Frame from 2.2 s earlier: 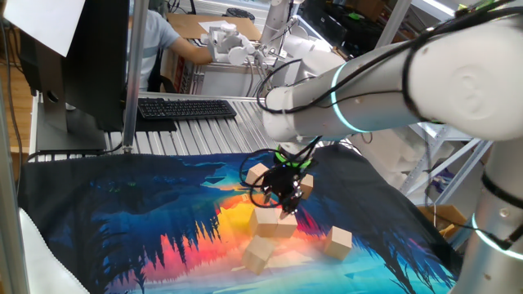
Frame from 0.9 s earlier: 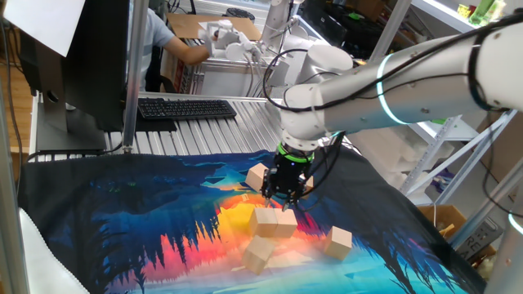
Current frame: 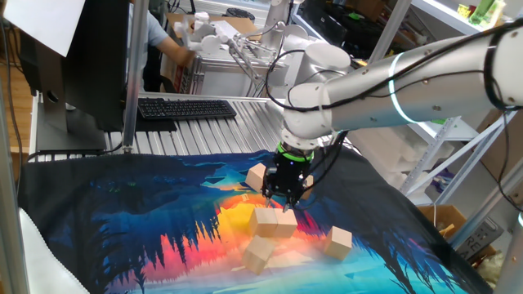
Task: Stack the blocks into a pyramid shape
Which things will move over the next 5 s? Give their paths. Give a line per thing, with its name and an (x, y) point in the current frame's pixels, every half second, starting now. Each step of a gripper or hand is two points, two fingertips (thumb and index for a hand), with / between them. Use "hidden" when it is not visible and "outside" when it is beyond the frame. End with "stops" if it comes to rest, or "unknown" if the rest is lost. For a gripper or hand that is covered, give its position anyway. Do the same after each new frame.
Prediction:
human hand: (193, 32)/(189, 24) (194, 30)/(190, 23) (205, 32)/(201, 26) (213, 34)/(210, 29) (220, 38)/(217, 33) (218, 38)/(215, 32) (214, 36)/(211, 31) (206, 34)/(202, 27) (203, 34)/(199, 28) (207, 36)/(203, 30) (210, 38)/(207, 32)
gripper: (268, 207)/(282, 211) (269, 205)/(283, 208) (286, 201)/(300, 203) (301, 210)/(315, 211) (315, 217)/(335, 219) (317, 220)/(337, 222) (316, 220)/(335, 223) (315, 219)/(334, 224) (315, 219)/(334, 224) (322, 224)/(341, 229) (328, 229)/(347, 234)

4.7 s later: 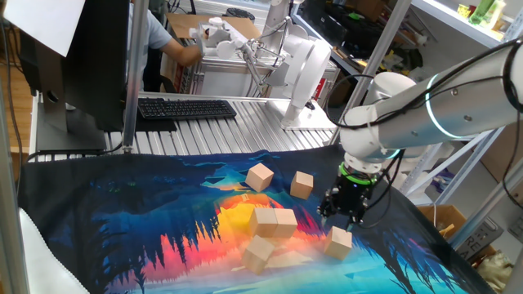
wooden cube: (337, 243) (337, 243) (337, 243) (337, 243) (337, 244) (337, 244) (336, 237) (327, 223) (315, 218) (312, 216) (310, 216)
gripper: (325, 225)/(344, 229) (329, 232)/(349, 236) (330, 232)/(352, 238) (328, 232)/(353, 239) (325, 235)/(350, 242) (329, 236)/(347, 242) (328, 229)/(346, 236) (321, 216)/(338, 225) (309, 210)/(325, 220) (306, 207)/(320, 219) (306, 206)/(318, 219)

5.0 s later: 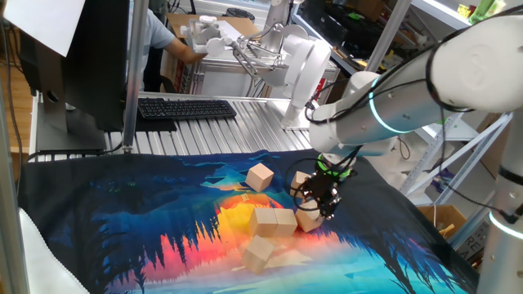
gripper: (306, 206)/(318, 219) (307, 208)/(318, 220) (308, 213)/(319, 225) (309, 214)/(318, 226) (309, 214)/(318, 227) (308, 215)/(316, 228) (307, 216)/(315, 229) (306, 217)/(313, 231) (304, 216)/(310, 230) stops

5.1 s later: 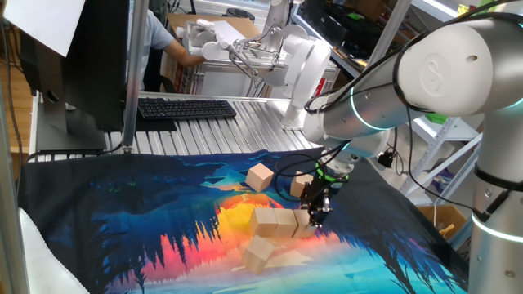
gripper: (302, 214)/(308, 228) (301, 214)/(307, 228) (300, 213)/(306, 227) (300, 213)/(307, 227) (300, 214)/(306, 227) (300, 214)/(306, 227) (300, 214)/(306, 227) (300, 214)/(306, 227) (300, 214)/(306, 227) (300, 214)/(306, 227) (306, 200)/(317, 218)

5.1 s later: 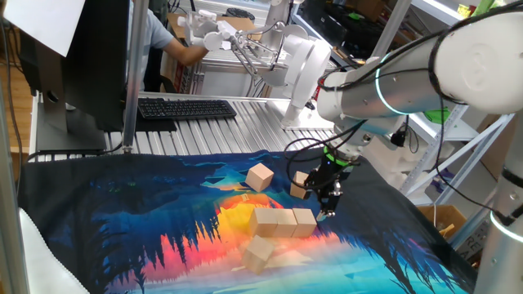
gripper: (306, 200)/(318, 218) (303, 199)/(316, 217) (302, 202)/(316, 220) (303, 204)/(316, 219) (301, 195)/(313, 208) (297, 194)/(310, 206) (297, 198)/(307, 206) stops

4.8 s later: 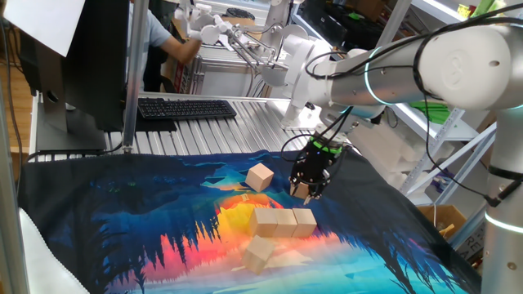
human hand: (195, 24)/(191, 16) (195, 25)/(191, 17) (200, 27)/(196, 19) (219, 34)/(216, 26) (220, 34)/(216, 26) (218, 33)/(215, 25) (216, 31)/(213, 23) (213, 29)/(210, 20) (209, 27)/(206, 18) (206, 25)/(203, 17) (205, 26)/(202, 17)
gripper: (294, 196)/(304, 203) (294, 199)/(304, 206) (294, 199)/(305, 205) (293, 200)/(305, 205) (293, 200)/(305, 204) (292, 194)/(304, 199) (288, 185)/(297, 191) (280, 180)/(288, 186) (267, 170)/(281, 180) (263, 166)/(276, 176) (258, 162)/(275, 176)

